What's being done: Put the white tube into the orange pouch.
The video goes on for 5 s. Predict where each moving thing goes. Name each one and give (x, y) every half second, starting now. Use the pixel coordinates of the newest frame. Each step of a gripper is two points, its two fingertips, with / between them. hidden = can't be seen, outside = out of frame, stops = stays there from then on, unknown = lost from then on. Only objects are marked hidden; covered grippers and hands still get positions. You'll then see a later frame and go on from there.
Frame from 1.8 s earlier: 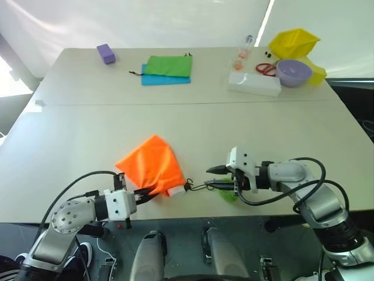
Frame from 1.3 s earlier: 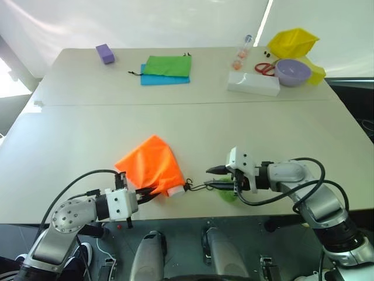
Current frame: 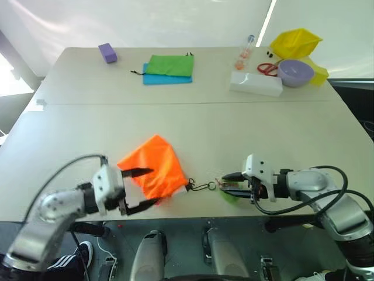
green keychain charm: (230, 190) (230, 190) (228, 185) (228, 169) (232, 156) stops
left gripper: (154, 170)/(161, 199) (165, 145)/(171, 170) (182, 141)/(185, 164) (189, 142)/(191, 164) (195, 147)/(198, 167) (201, 158)/(205, 178) (202, 161)/(207, 177) (204, 164)/(207, 175) (203, 163)/(206, 173) (201, 165)/(203, 173) (200, 167)/(201, 173)
right gripper: (221, 178)/(222, 191) (222, 174)/(221, 192) (224, 169)/(221, 189) (227, 166)/(225, 172) (231, 154)/(230, 159) (231, 152)/(230, 158) stops

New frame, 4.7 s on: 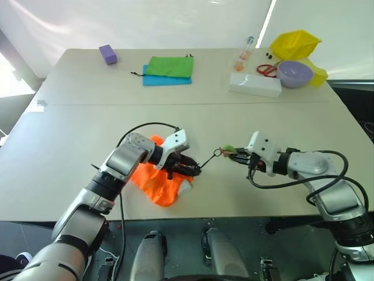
left gripper: (199, 166)/(201, 173) (201, 168)/(202, 173) (200, 165)/(204, 174) (199, 166)/(203, 174) (201, 168)/(204, 176) (198, 165)/(206, 179) (200, 165)/(206, 176) (202, 165)/(206, 173) (195, 163)/(198, 170) (199, 166)/(202, 173) (201, 170)/(203, 175)

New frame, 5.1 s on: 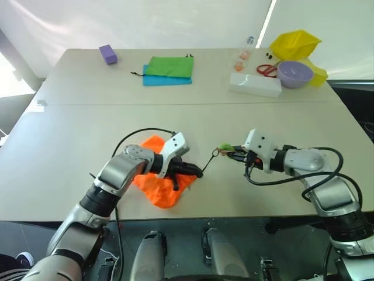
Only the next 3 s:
orange drawstring pouch: (160, 171) (160, 171) (160, 171) (159, 171) (157, 170) (150, 168) (150, 167)
green keychain charm: (228, 150) (229, 150) (229, 149) (231, 147) (235, 140) (240, 129) (245, 129)
left gripper: (202, 171)/(203, 175) (202, 168)/(204, 176) (202, 169)/(205, 176) (200, 172)/(202, 176) (193, 175)/(194, 179) (175, 184)/(175, 188) (179, 177)/(179, 187)
right gripper: (227, 148)/(226, 154) (228, 148)/(226, 154) (228, 148)/(226, 153) (230, 144)/(228, 150) (235, 136)/(234, 143) (242, 125)/(241, 132) (247, 125)/(244, 134)

